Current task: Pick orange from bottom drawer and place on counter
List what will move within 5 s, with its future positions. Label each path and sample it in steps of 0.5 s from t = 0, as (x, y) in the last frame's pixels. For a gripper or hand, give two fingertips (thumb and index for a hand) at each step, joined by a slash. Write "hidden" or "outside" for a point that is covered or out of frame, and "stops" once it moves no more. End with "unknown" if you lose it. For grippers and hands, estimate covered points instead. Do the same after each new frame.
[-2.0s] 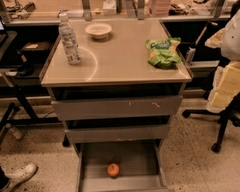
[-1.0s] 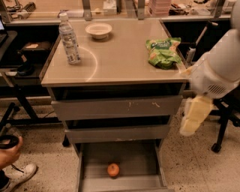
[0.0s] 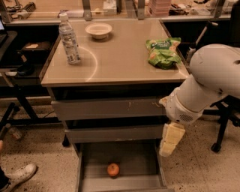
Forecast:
robot gripper: (163, 155)/(159, 102) (147, 162)/(149, 116) (139, 166)/(143, 124) (129, 169)/(136, 131) (121, 171)/(129, 139) (116, 174)/(125, 144) (112, 175)/(122, 145) (111, 174)/(122, 149) (112, 175)/(122, 152) (112, 175)/(123, 153) (115, 174)/(125, 153)
human hand: (0, 145)/(2, 141) (1, 148)/(12, 143) outside (0, 146)/(5, 141) outside outside (0, 143)/(3, 138) (2, 152)/(17, 145) outside (0, 141)/(6, 135) outside

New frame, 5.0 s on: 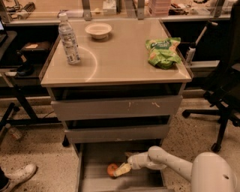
robot gripper: (115, 174)/(125, 153) (113, 177)/(124, 154) (113, 179)/(124, 156) (114, 181)/(124, 157) (112, 182)/(123, 158) (111, 182)/(122, 159) (109, 183)/(120, 159) (108, 182)/(118, 160) (108, 176)/(114, 163) (107, 177)/(112, 165) (108, 176)/(112, 164)

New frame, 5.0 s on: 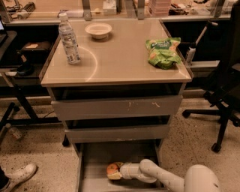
orange: (113, 170) (115, 165) (118, 162) (118, 162) (119, 161) (120, 159) (121, 158) (120, 156) (119, 154) (119, 152) (118, 150)
robot gripper: (108, 176)/(112, 164) (109, 172)/(114, 160) (111, 169)/(117, 156) (111, 169)/(117, 155) (112, 169)/(118, 153) (113, 167)/(119, 151) (113, 167)/(120, 150) (112, 165)/(119, 148) (111, 164)/(118, 145) (110, 163)/(117, 142) (109, 161)/(117, 140)

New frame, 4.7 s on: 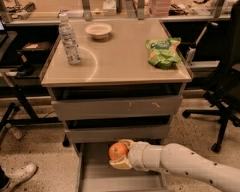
orange: (119, 152) (118, 149) (119, 147) (119, 142) (117, 134) (115, 112) (108, 94) (104, 83) (107, 68) (109, 52) (109, 49)
robot gripper: (110, 162)/(117, 142) (109, 161)/(116, 139) (109, 159)/(117, 135) (108, 155)/(117, 130) (106, 148)/(116, 121) (104, 126)/(113, 99) (98, 108)/(107, 81) (94, 97)/(104, 71) (98, 81)/(107, 58) (102, 64)/(109, 43) (102, 59)/(109, 40)

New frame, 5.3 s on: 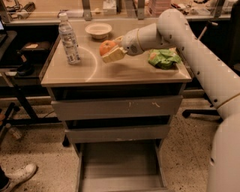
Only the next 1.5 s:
orange: (109, 49) (109, 53) (108, 56) (109, 56)
robot gripper: (103, 59)/(110, 41) (104, 62)/(110, 45) (103, 64)/(110, 48) (103, 64)/(110, 48)

